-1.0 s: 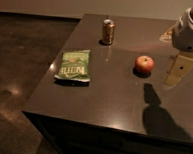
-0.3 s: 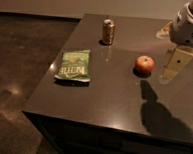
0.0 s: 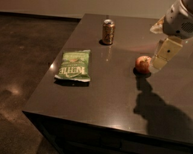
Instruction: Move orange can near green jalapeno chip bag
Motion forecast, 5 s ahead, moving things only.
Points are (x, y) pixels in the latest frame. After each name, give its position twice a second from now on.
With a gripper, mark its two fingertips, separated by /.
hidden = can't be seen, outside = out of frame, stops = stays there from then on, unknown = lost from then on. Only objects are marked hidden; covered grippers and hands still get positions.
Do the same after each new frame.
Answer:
orange-gold soda can: (108, 32) (108, 32) (108, 32) (108, 32) (108, 32) (108, 32) (108, 32) (108, 31) (109, 28) (106, 30) (104, 36)
robot gripper with yellow fingers: (152, 71)/(151, 30) (134, 55)/(141, 24) (116, 42)/(130, 20) (111, 36)/(124, 18) (106, 31)/(119, 17) (104, 30)/(114, 18) (103, 31)/(110, 20) (104, 29)/(108, 23) (105, 28)/(109, 23) (103, 31)/(106, 26) (101, 38)/(105, 32)

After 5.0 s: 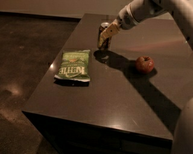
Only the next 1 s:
orange-gold soda can: (104, 36) (101, 42) (96, 45)
robot gripper with yellow fingers: (101, 38)/(105, 32) (97, 44)/(101, 38) (93, 47)/(97, 41)

